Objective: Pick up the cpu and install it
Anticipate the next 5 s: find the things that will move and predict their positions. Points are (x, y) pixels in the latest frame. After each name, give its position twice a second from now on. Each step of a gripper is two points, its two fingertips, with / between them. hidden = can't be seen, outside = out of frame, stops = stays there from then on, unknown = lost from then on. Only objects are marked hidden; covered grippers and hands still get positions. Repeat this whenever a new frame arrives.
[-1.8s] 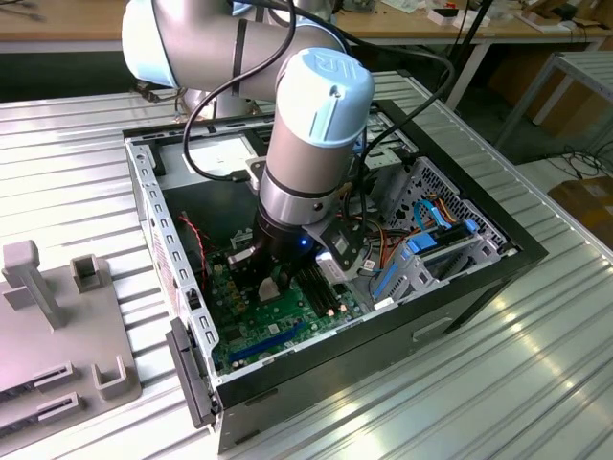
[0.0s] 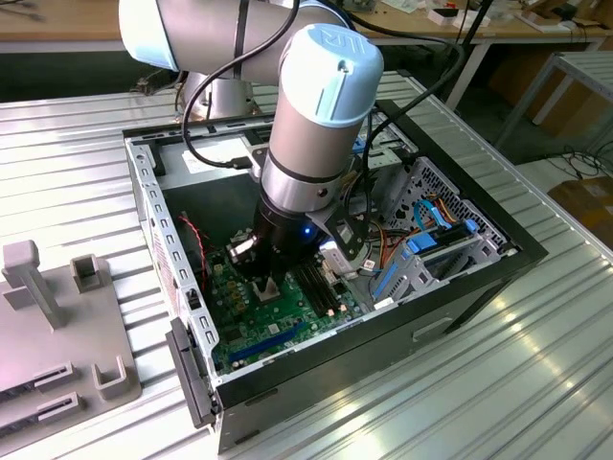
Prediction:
gripper: (280, 280)/(256, 287) (271, 283)/(265, 285) (268, 284)/(268, 284) (268, 284)/(268, 284) (268, 284)/(268, 284) (268, 284)/(268, 284) (269, 280)/(269, 281) (271, 278)/(271, 278) (274, 277)/(274, 277) (281, 275)/(281, 275) (285, 274)/(285, 274)

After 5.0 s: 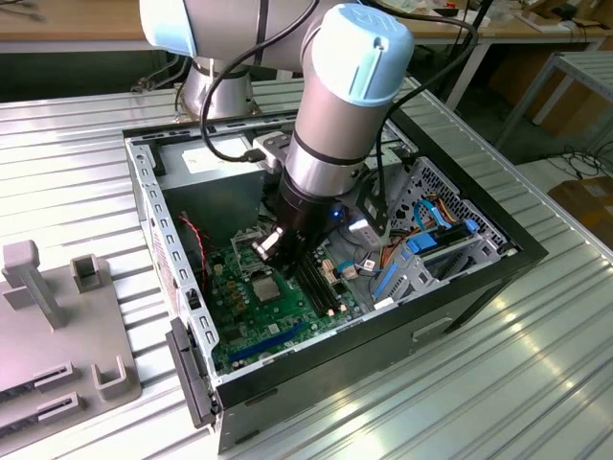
gripper: (285, 274)/(285, 274) (286, 271)/(286, 271) (287, 270)/(287, 271) (288, 271)/(288, 271) (289, 271)/(289, 271) (290, 272)/(290, 272) (292, 272)/(291, 272) (297, 270)/(297, 270) stops

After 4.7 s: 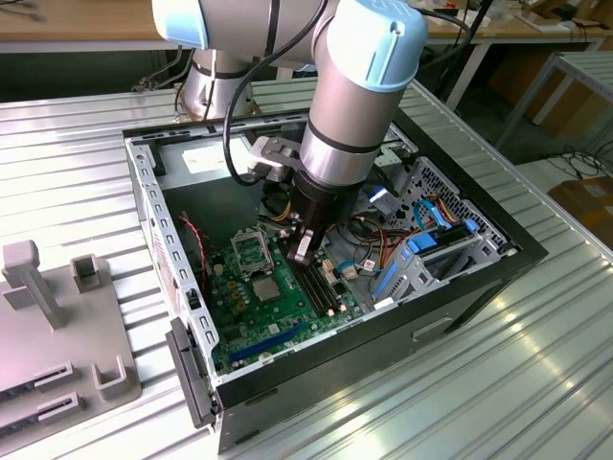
gripper: (299, 268)/(299, 269) (299, 269)/(299, 269) (299, 266)/(298, 266) (294, 257)/(294, 258) (292, 252)/(292, 252) (290, 247)/(289, 247) (289, 240)/(289, 240) (287, 232)/(286, 232) (285, 232)/(285, 232) stops

